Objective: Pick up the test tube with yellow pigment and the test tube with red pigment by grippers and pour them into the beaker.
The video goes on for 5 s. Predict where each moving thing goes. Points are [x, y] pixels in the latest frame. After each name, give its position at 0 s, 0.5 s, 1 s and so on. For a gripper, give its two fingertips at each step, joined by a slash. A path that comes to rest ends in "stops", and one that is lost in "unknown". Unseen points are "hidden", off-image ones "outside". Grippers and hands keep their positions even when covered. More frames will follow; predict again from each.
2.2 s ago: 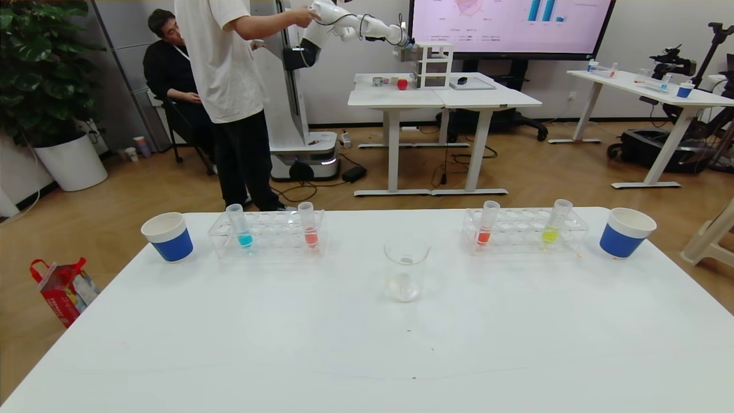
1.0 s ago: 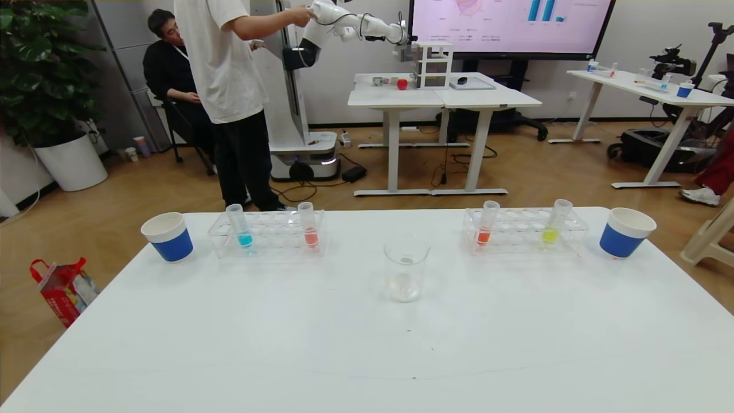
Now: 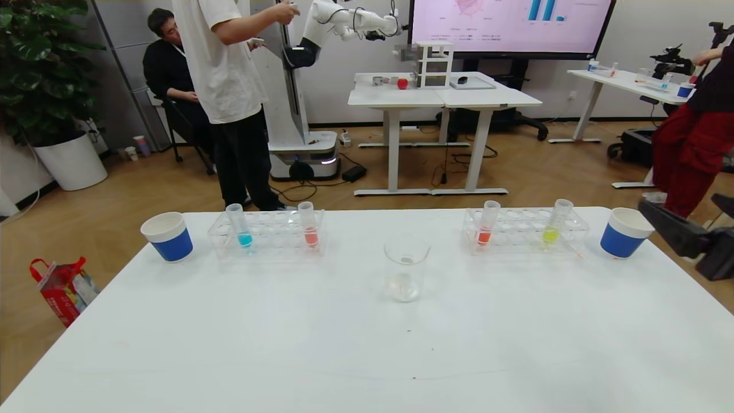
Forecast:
test tube with yellow pigment: [556, 224] [556, 224] [556, 224] [557, 223] [558, 221] [565, 206] [542, 189] [512, 171] [476, 175] [442, 192] [424, 204]
robot's right gripper: [647, 195]/[716, 193] [563, 187]/[617, 187] [537, 198]/[583, 199] [541, 203]/[578, 204] [552, 201]/[563, 202] [557, 186]/[569, 187] [561, 173]/[573, 173] [515, 146]/[527, 143] [451, 149]/[462, 139] [413, 184]/[421, 171] [403, 203]/[408, 189]

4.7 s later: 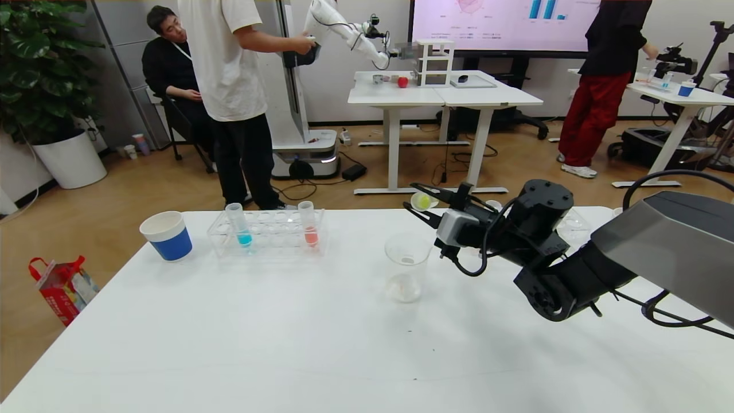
test tube with yellow pigment: [429, 201] [420, 207] [421, 208] [424, 209] [424, 209] [425, 204] [422, 200] [450, 170] [479, 179] [514, 189] [618, 173]
robot's right gripper: [407, 196]/[413, 182] [401, 205]/[406, 192] [402, 207]/[405, 194] [406, 209]/[408, 197] [407, 211]/[409, 200] [407, 210]/[407, 200] [404, 203]/[404, 192] [425, 163]/[433, 148] [460, 148]/[473, 141] [500, 167]/[513, 166] [606, 151]/[622, 152]

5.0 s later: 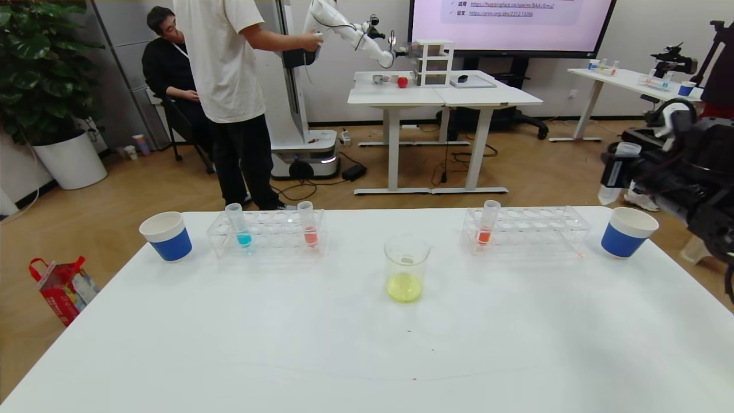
test tube with yellow pigment: [618, 173] [627, 186] [636, 199] [636, 209] [628, 217] [621, 225] stops
robot's right gripper: [606, 151]/[622, 152] [649, 155]/[665, 156] [642, 171]/[657, 173] [626, 188]/[640, 190] [618, 191]/[646, 195] [601, 183]/[654, 188] [548, 147]/[600, 147] [585, 114]/[651, 113] outside outside outside

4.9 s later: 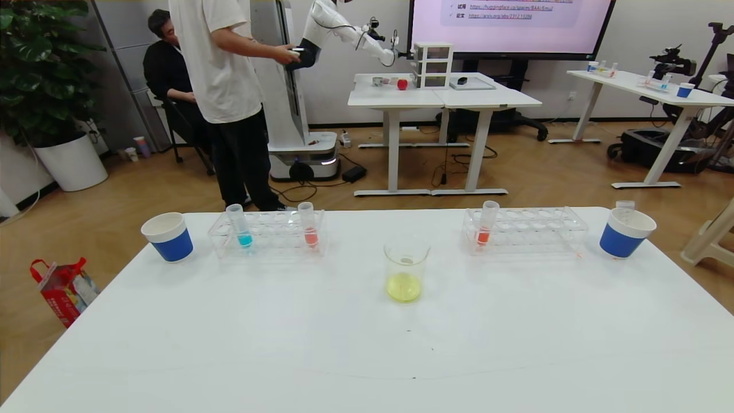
robot's left gripper: outside outside outside outside outside outside/[83, 297] [128, 212]/[199, 210] [237, 219]/[293, 217] [273, 221]/[322, 220] [282, 206]/[327, 203] [287, 207]/[330, 205]

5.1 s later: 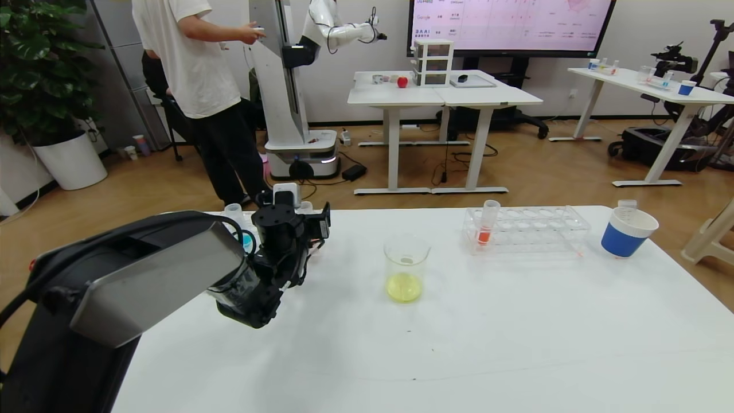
test tube with red pigment: [309, 226] [309, 224] [309, 208] [310, 192] [338, 194] [359, 196] [374, 195] [389, 194] stops
robot's left gripper: [291, 207]/[328, 205] [303, 202]/[316, 202] [300, 183]/[313, 182] [303, 166]/[317, 167] [349, 168]/[361, 173] [379, 169]/[389, 181] [400, 165]/[407, 179] [418, 182]/[421, 196] [417, 190]/[419, 204] [420, 194]/[420, 207] [421, 197]/[420, 209]

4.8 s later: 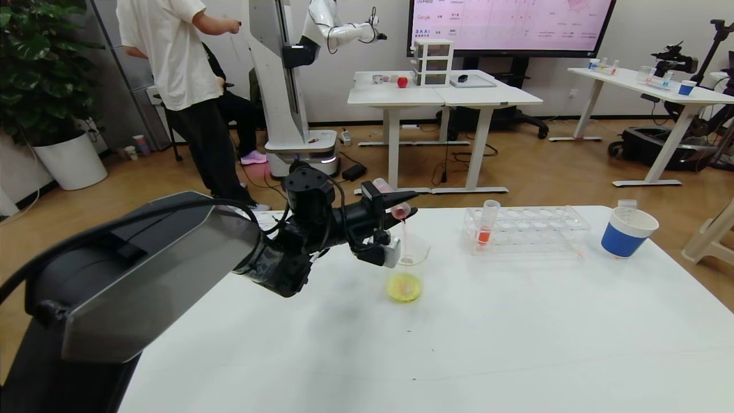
test tube with red pigment: [391, 198] [390, 200] [389, 198] [386, 195] [341, 184] hidden [224, 159] [200, 179] [176, 199] [159, 217] [165, 227]
robot's left gripper: [420, 196]/[419, 208] [421, 200]/[419, 211] [421, 203]/[417, 212] [418, 193]/[417, 205] [345, 134]/[358, 142] [305, 156]/[320, 154] [221, 132]/[237, 129] [130, 144]/[146, 141] [129, 177]/[145, 174] [146, 198]/[160, 194] [134, 201]/[173, 192]

